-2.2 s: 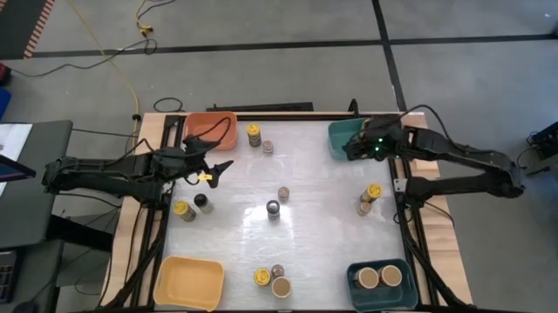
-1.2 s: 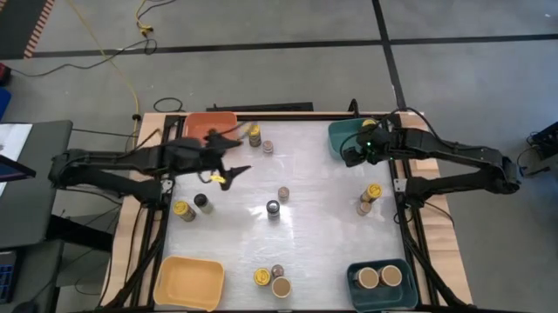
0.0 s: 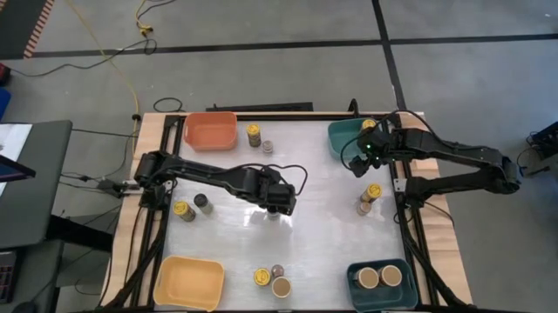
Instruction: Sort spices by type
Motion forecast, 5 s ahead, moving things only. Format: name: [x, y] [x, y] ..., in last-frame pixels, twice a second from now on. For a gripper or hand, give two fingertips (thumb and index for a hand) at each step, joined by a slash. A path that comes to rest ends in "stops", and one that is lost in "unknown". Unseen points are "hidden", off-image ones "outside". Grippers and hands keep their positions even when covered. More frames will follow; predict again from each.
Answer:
black-lidded spice jar: [273, 210] [273, 210] hidden hidden hidden hidden hidden hidden hidden hidden [182, 273]
robot's left gripper: [265, 196]/[284, 204] [266, 204]/[285, 212] [268, 205]/[279, 209] [258, 203]/[269, 208] [203, 243]/[216, 245] [176, 263]/[189, 267] [175, 269]/[187, 273] [174, 270]/[186, 275] [173, 268]/[189, 275] [172, 263]/[190, 269] [207, 213]/[222, 221]

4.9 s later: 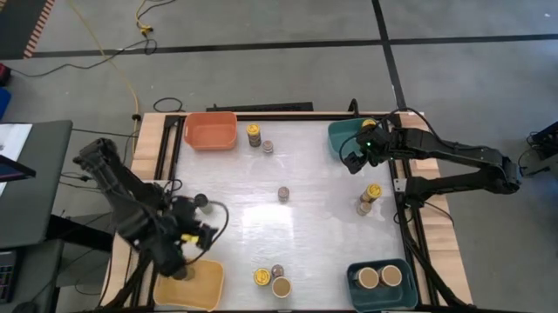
robot's left gripper: [203, 223]/[217, 230] [217, 184]/[233, 193] [208, 177]/[221, 190] [199, 190]/[209, 203] [198, 197]/[206, 207] [196, 197]/[204, 205] [192, 210]/[204, 214] [188, 264]/[202, 269] [189, 271]/[202, 276] [195, 271]/[207, 277] [196, 274]/[208, 281]

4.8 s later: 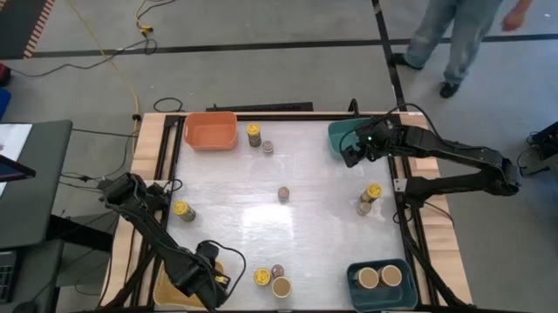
robot's left gripper: [196, 273]/[208, 279] [198, 272]/[211, 278] [195, 272]/[211, 280] [181, 259]/[197, 267] [198, 226]/[213, 235] [223, 180]/[234, 194] [228, 170]/[237, 184] [224, 167]/[233, 180] [225, 167]/[234, 180] stops
robot's right gripper: [342, 153]/[356, 145] [342, 153]/[356, 145] [342, 153]/[356, 145] [342, 154]/[356, 145] [336, 160]/[348, 150] [319, 164]/[329, 153] [321, 172]/[332, 165] stops

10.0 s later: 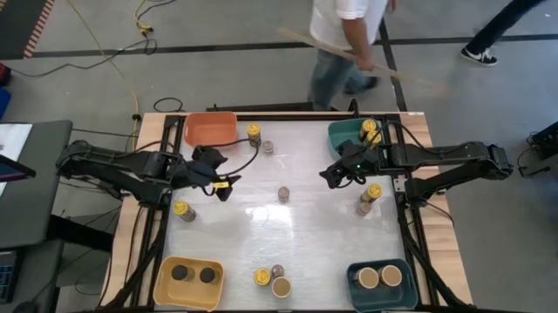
small pink spice shaker: [283, 194] [283, 194] [283, 194] [283, 194] [283, 194] [267, 172] [219, 129] [216, 124] [218, 128] stops
robot's left gripper: [230, 159]/[241, 175] [275, 176]/[276, 197] [284, 182]/[285, 200] [286, 183]/[287, 200] [286, 188]/[287, 196] [269, 168]/[273, 175] [219, 124]/[226, 127] stops

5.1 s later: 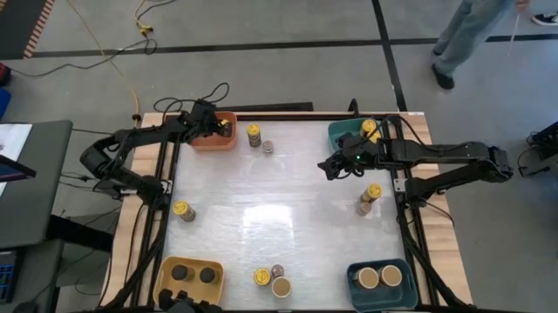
human hand: outside outside outside outside outside outside outside outside [201, 303]/[236, 298] [223, 299]/[251, 302] [233, 295]/[256, 302]
robot's left gripper: [216, 122]/[224, 123] [216, 122]/[225, 123] [216, 122]/[225, 123] [216, 122]/[225, 123] [215, 121]/[225, 122] [215, 119]/[226, 120] [225, 102]/[235, 104] [242, 77]/[251, 84] [268, 89]/[269, 102] [279, 132]/[274, 143] [271, 137]/[267, 148]

